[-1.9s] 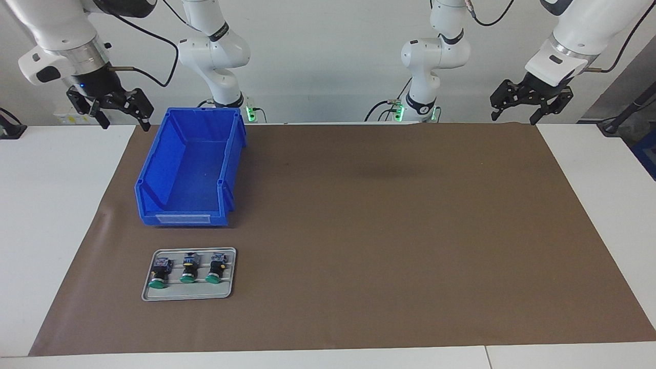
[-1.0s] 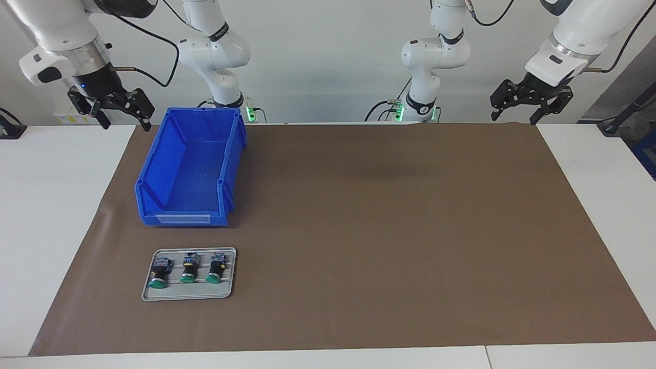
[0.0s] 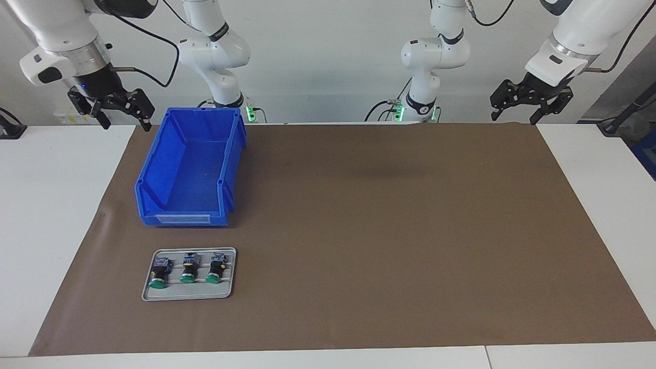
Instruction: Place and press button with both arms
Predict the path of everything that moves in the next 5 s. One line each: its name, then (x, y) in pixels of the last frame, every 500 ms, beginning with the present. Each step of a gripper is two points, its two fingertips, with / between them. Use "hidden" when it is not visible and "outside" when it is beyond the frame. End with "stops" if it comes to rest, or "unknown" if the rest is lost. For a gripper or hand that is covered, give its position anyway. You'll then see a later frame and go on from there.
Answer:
green push button: (190, 269) (190, 269) (190, 269) (190, 269) (190, 269) (190, 269) (190, 269) (189, 269) (188, 269) (188, 262) (216, 243)
robot's right gripper: (109, 126)/(147, 129) (109, 135)/(147, 137) (139, 203)/(176, 203) (160, 252)/(195, 251) (169, 266)/(201, 266) (173, 266)/(204, 264) (175, 268)/(204, 266) (180, 269)/(201, 267) (185, 271)/(196, 271) (176, 255)/(187, 258) (227, 237)/(233, 244)

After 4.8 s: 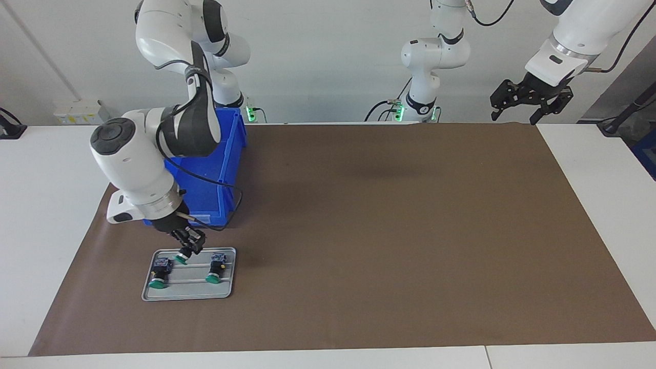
green push button: (188, 251) (256, 232) (325, 213) (336, 211) (341, 209) (346, 207) stops
robot's left gripper: (497, 117)/(533, 120) (497, 117)/(533, 120) (497, 117)/(533, 120) (497, 117)/(533, 120) (496, 117)/(533, 120) (500, 130)/(538, 134) (485, 137)/(524, 146) (461, 139)/(496, 157) (422, 149)/(449, 171) (376, 167)/(393, 190) (351, 185)/(363, 207)
robot's right gripper: (198, 243)/(206, 249) (276, 224)/(280, 233) (325, 212)/(327, 220) (346, 209)/(347, 217) (346, 206)/(348, 213) (347, 205)/(349, 212) (348, 200)/(352, 214) (337, 195)/(347, 216) (265, 201)/(282, 222) (183, 199)/(209, 215) (126, 169)/(160, 179)

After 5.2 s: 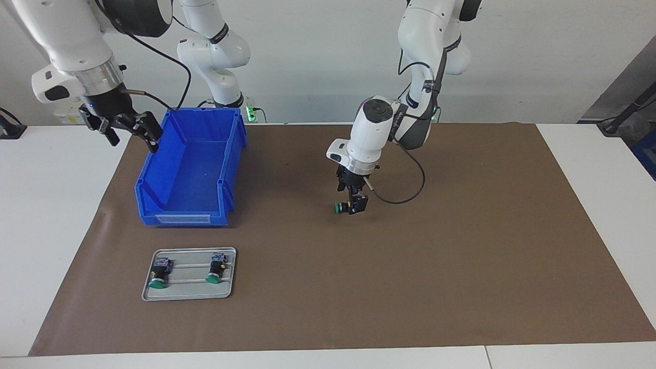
green push button: (347, 207) (347, 207) (347, 207) (347, 207) (347, 207) (352, 208) (363, 209) (382, 214) (386, 215) (384, 212) (378, 207)
robot's left gripper: (342, 192)/(353, 213) (331, 194)/(341, 215) (332, 197)/(341, 217) (332, 200)/(341, 218) (333, 205)/(338, 216) (334, 208)/(338, 217) (346, 210)/(353, 219) (373, 218)/(382, 228) (374, 212)/(382, 223) (374, 209)/(382, 219) (373, 201)/(379, 212)
robot's right gripper: (118, 147)/(155, 154) (116, 125)/(153, 131) (117, 126)/(154, 132) (120, 127)/(157, 132) (117, 127)/(154, 132) (123, 127)/(161, 131) stops

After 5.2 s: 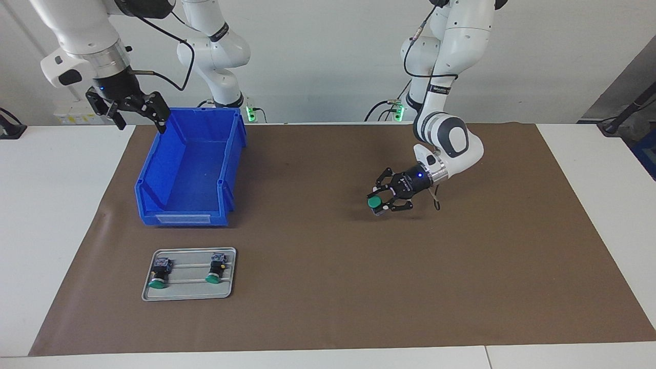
robot's left gripper: (370, 200)/(377, 211) (370, 199)/(376, 210) (369, 194)/(375, 205) (370, 190)/(376, 200) (371, 187)/(377, 198) (368, 190)/(374, 200) (369, 190)/(375, 201) (370, 190)/(378, 203) (373, 186)/(388, 209) (382, 188)/(400, 210) (393, 190)/(415, 209)

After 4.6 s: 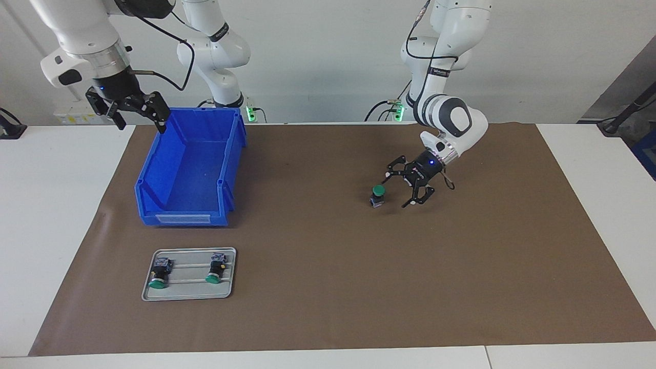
robot's left gripper: (384, 186)/(404, 208) (398, 192)/(421, 210) (416, 200)/(444, 209) (447, 205)/(478, 205) (455, 208)/(489, 209) (466, 213)/(502, 214) (482, 218)/(521, 221) (488, 220)/(524, 228) (490, 218)/(522, 232) (475, 208)/(507, 226) (455, 192)/(485, 209)

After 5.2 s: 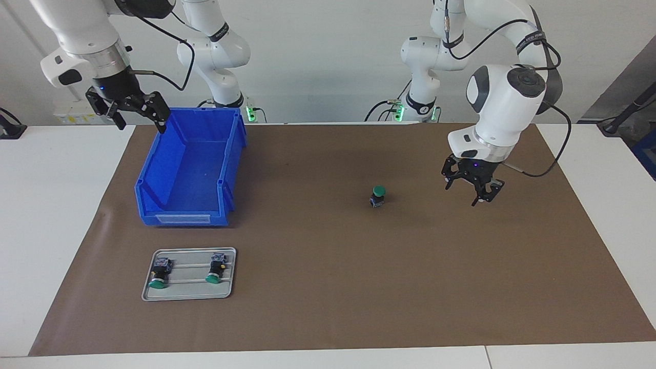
robot's left gripper: (450, 188)/(476, 203) (422, 182)/(426, 184) (395, 180)/(396, 180) (387, 189)/(387, 189) (384, 187)/(384, 187) (378, 189)/(378, 189) (379, 192)/(379, 192) (378, 193)/(379, 193) (383, 188)/(384, 188) (415, 180)/(434, 181) (479, 164)/(510, 164)

